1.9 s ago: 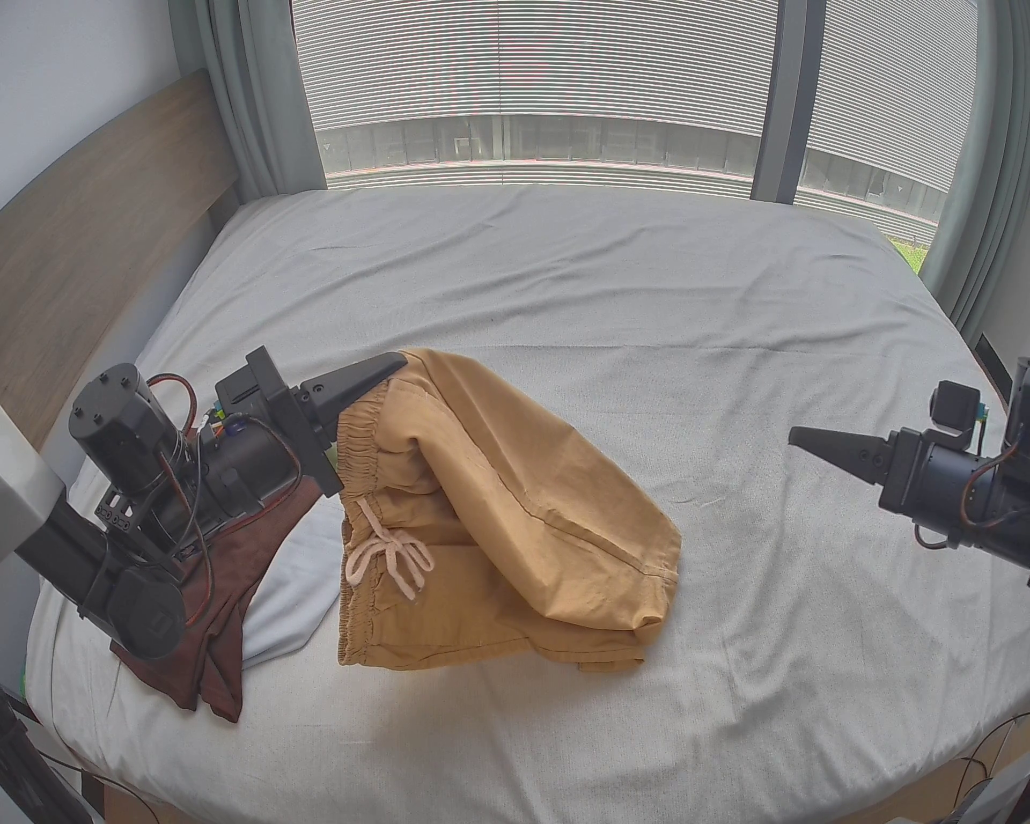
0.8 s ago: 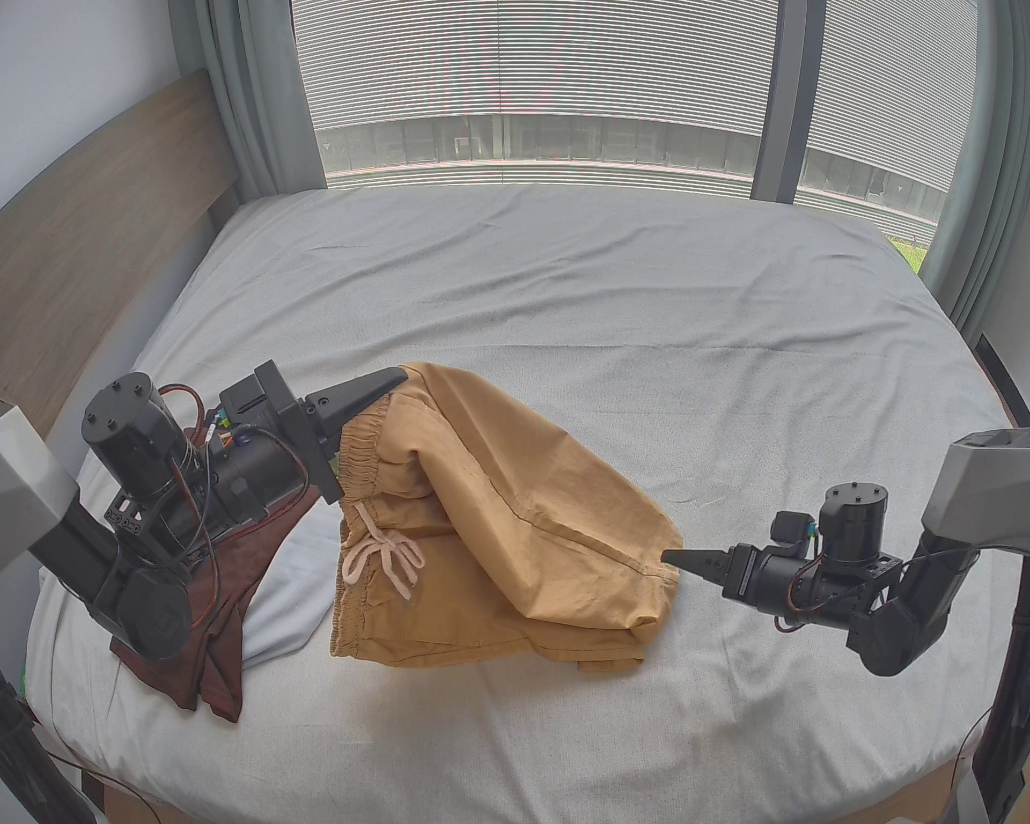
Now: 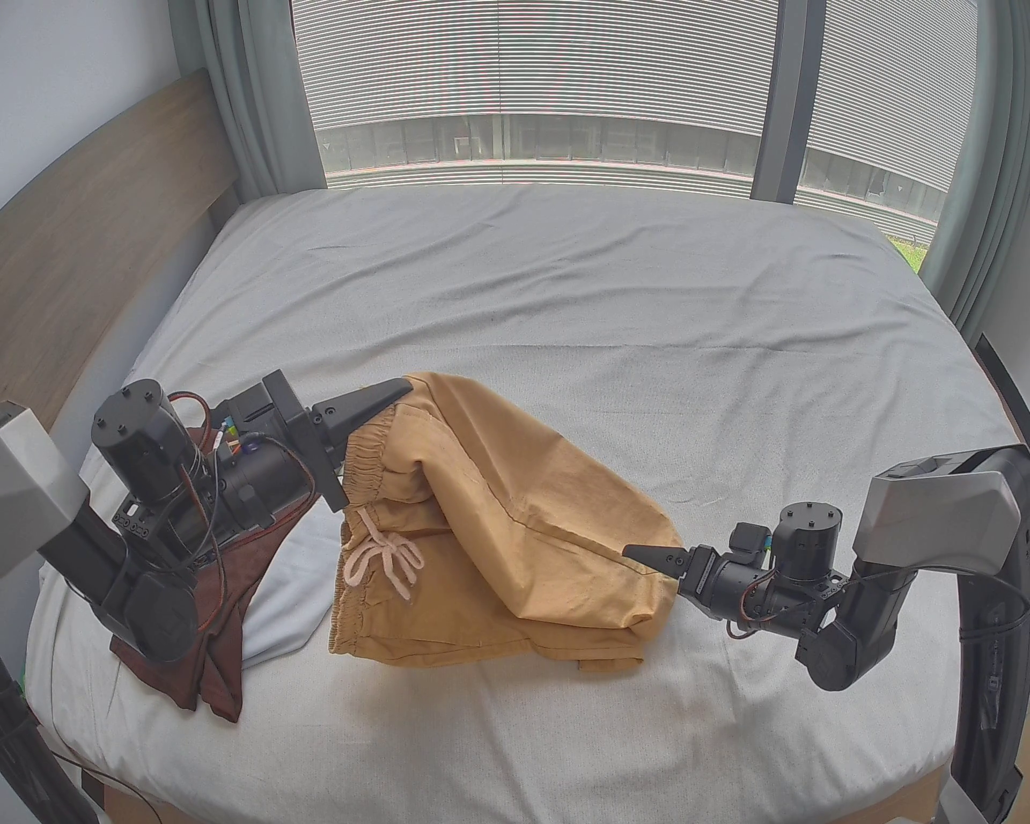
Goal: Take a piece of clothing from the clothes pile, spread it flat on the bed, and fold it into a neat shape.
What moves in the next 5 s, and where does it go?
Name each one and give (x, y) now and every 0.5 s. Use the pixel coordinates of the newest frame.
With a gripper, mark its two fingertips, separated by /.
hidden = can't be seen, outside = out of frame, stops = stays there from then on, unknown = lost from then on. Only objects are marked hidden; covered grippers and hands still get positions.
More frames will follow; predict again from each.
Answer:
tan drawstring shorts: (489, 537) (489, 539) (490, 538) (491, 538) (502, 531) (529, 511) (533, 503) (535, 493) (537, 488) stops
robot's left gripper: (407, 390)/(405, 385) (409, 395)/(408, 391) (408, 393)/(407, 388) (408, 394)/(407, 389) (408, 395)/(407, 390) (399, 387)/(398, 382) (388, 377)/(387, 372) (367, 363)/(366, 358) (353, 360)/(352, 356) (342, 370)/(341, 366) (327, 377)/(327, 373)
robot's right gripper: (628, 547)/(662, 575) (626, 543)/(657, 569) (612, 544)/(643, 568) (613, 552)/(636, 569) (630, 555)/(632, 556) (721, 383)/(721, 385) (732, 369)/(732, 371) (759, 347)/(759, 349) (776, 341)/(776, 343) (783, 338)/(783, 340) (792, 332)/(793, 334)

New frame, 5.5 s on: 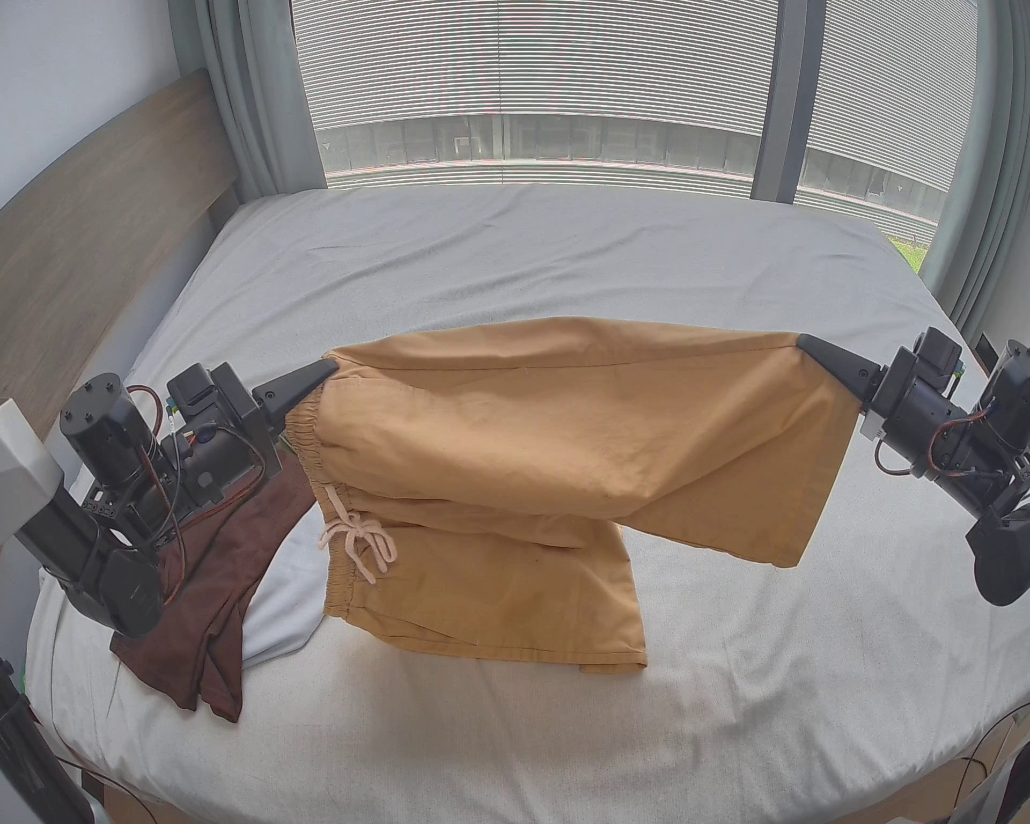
tan drawstring shorts: (546, 480) (546, 480) (546, 478) (544, 474) (534, 465) (526, 468) (521, 472) (518, 478) (517, 478) (510, 496) (507, 510)
robot's left gripper: (331, 368)/(331, 365) (326, 366)/(325, 362) (326, 367)/(326, 363) (323, 365)/(322, 362) (325, 346)/(325, 343) (337, 340)/(337, 336) (348, 345)/(348, 342) (351, 350)/(351, 347) (348, 353)/(348, 350) (348, 367)/(354, 328) (345, 376)/(351, 333)
robot's right gripper: (803, 335)/(804, 337) (813, 329)/(813, 331) (820, 329)/(820, 330) (822, 327)/(822, 329) (786, 302)/(787, 303) (754, 310)/(755, 311) (731, 309)/(732, 310) (707, 322)/(708, 323) (699, 320)/(700, 321) (691, 299)/(710, 322) (704, 331)/(726, 354)

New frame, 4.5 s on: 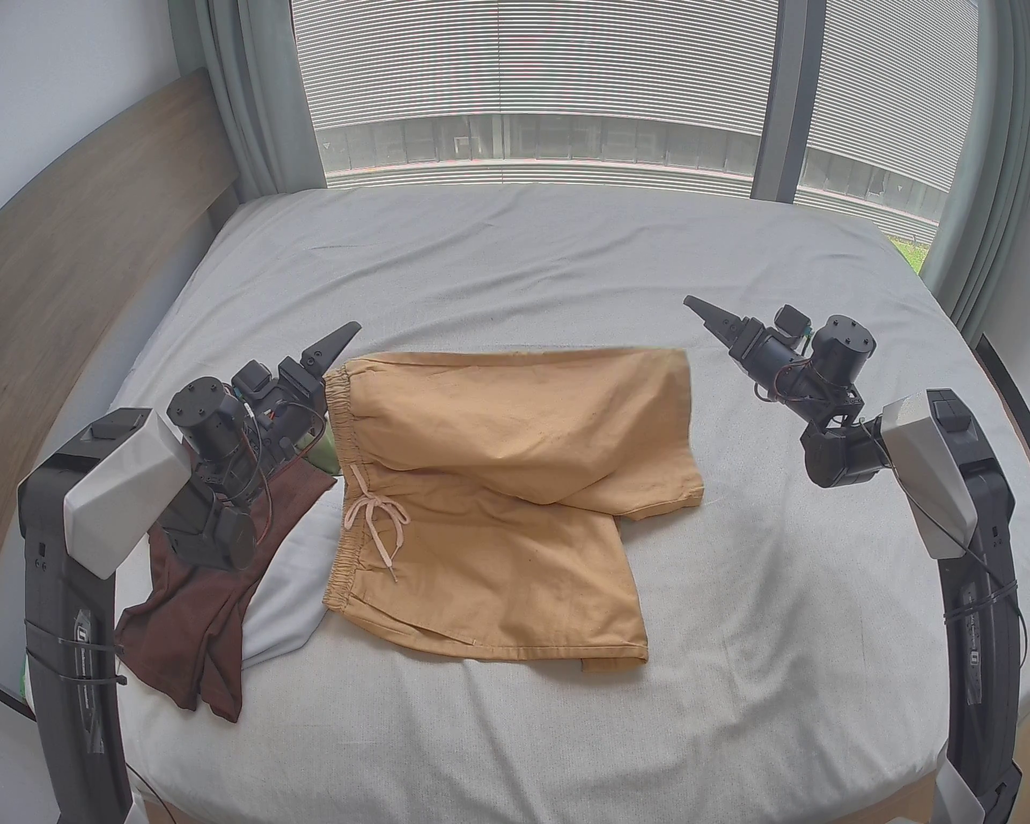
tan drawstring shorts: (510, 496) (507, 510) (506, 521) stops
robot's left gripper: (348, 367)/(354, 328) (345, 376)/(351, 333) (315, 386)/(326, 344) (322, 425)/(342, 389) (335, 423)/(355, 387) stops
robot's right gripper: (691, 299)/(710, 322) (704, 331)/(726, 354) (686, 424)/(713, 439) (668, 499)/(700, 507) (643, 532)/(681, 530) (623, 536)/(665, 524) (631, 529)/(675, 518) (629, 540)/(674, 524) (592, 548)/(639, 529) (582, 542)/(629, 525) (613, 534)/(616, 533)

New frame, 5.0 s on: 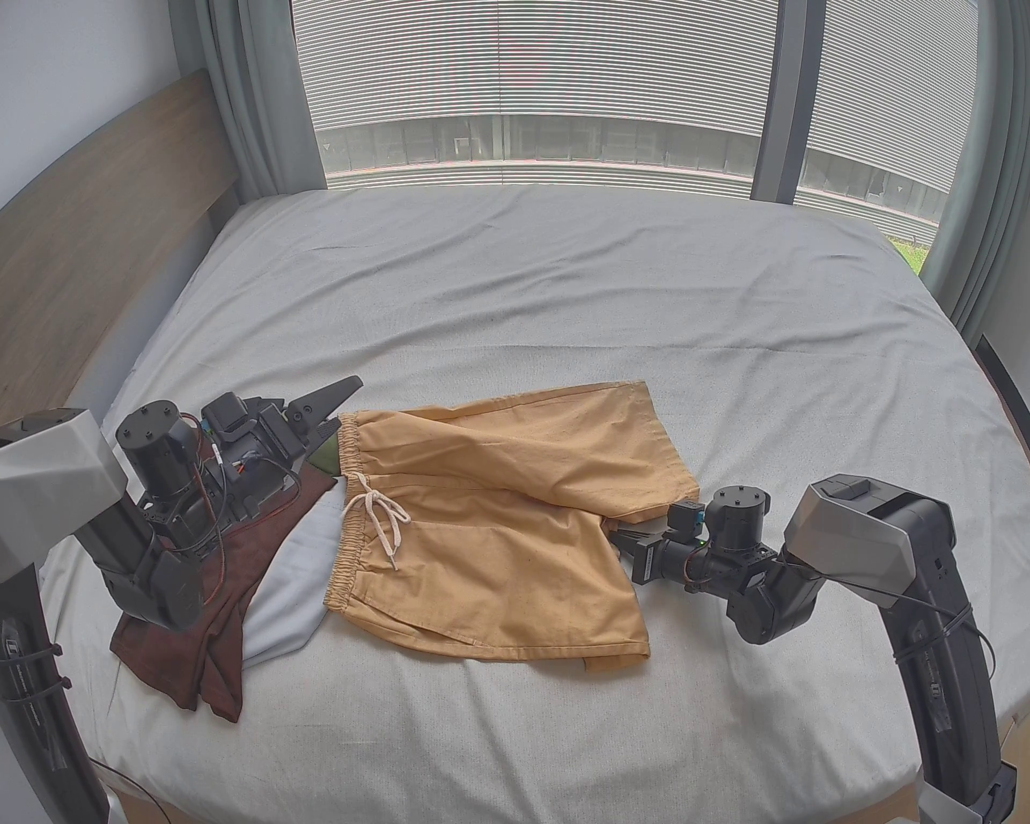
robot's right gripper: (613, 534)/(616, 533) (638, 531)/(641, 530) (607, 533)/(640, 523) (581, 527)/(626, 513) (603, 521)/(606, 520) (629, 529)/(631, 529) (657, 533)/(659, 532) (695, 520)/(697, 520) (714, 504)/(717, 504) (712, 490)/(715, 489) (681, 534)/(723, 533)

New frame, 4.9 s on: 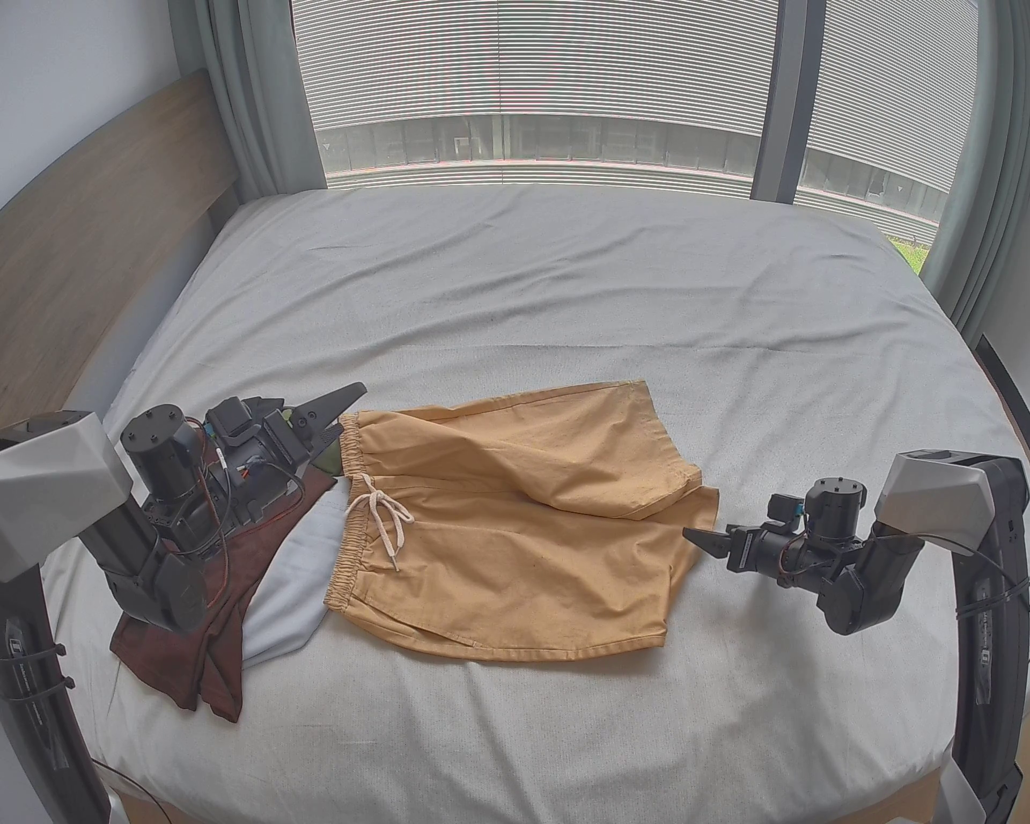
robot's left gripper: (339, 425)/(360, 389) (338, 422)/(359, 386) (338, 421)/(359, 385) (338, 422)/(359, 386) (339, 423)/(360, 387) (339, 424)/(360, 388) (338, 424)/(360, 387) (338, 428)/(360, 393) (324, 522)/(356, 497) (311, 583)/(348, 556) (320, 605)/(357, 579)
robot's right gripper: (687, 527)/(730, 525) (647, 544)/(688, 547) (640, 557)/(676, 558) (664, 579)/(692, 580) (690, 584)/(719, 584) (666, 607)/(697, 603) (644, 620)/(677, 613) (696, 602)/(726, 598) (716, 615)/(748, 606) stops

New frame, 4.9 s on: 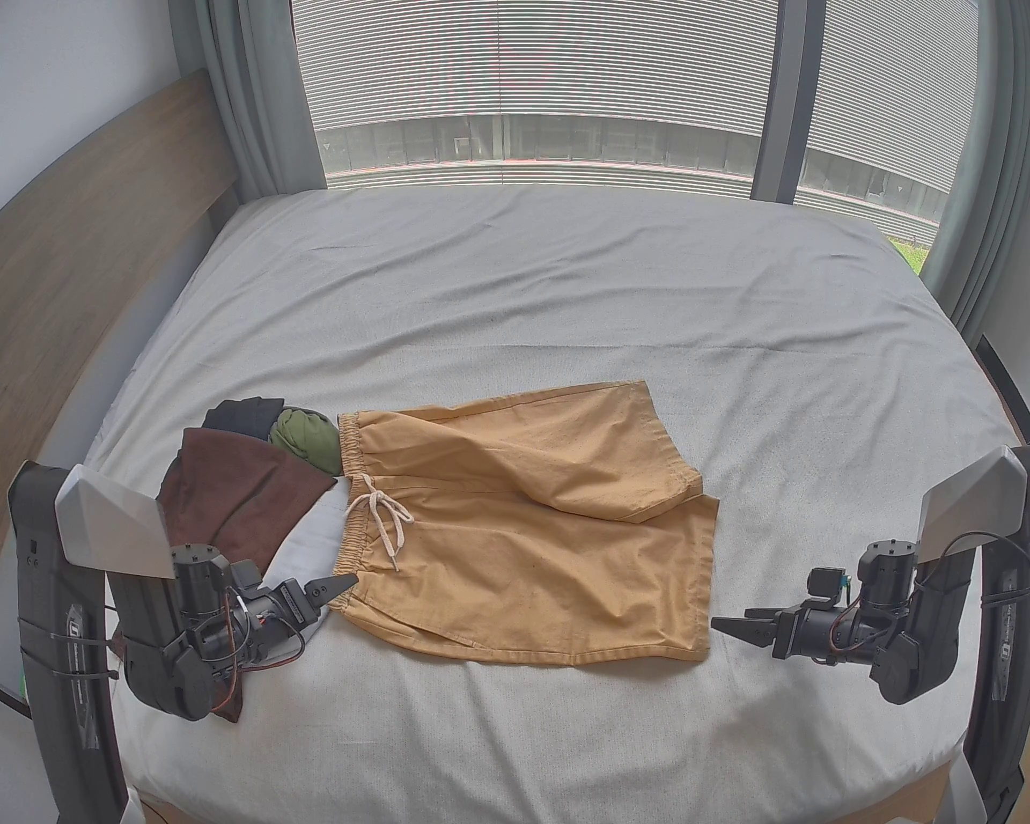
tan drawstring shorts: (526, 530) (526, 530) (526, 530) (526, 530) (526, 530) (527, 530) (528, 530) (529, 530) (534, 541) (538, 554) (538, 560)
robot's left gripper: (317, 604)/(354, 577) (334, 597)/(349, 587) (341, 594)/(344, 592) (341, 595)/(344, 593) (341, 595)/(344, 594) (341, 598)/(344, 596) (341, 598)/(344, 596) (341, 598)/(344, 597) (336, 623)/(339, 621) (328, 659)/(331, 658) (321, 676)/(324, 675)
robot's right gripper: (715, 619)/(748, 610) (713, 621)/(747, 611) (691, 646)/(725, 635) (670, 647)/(707, 639) (643, 641)/(680, 647) (658, 633)/(693, 640) (672, 620)/(704, 628) (692, 624)/(694, 625) (710, 630)/(712, 630) (725, 662)/(727, 662) (725, 676)/(728, 676)

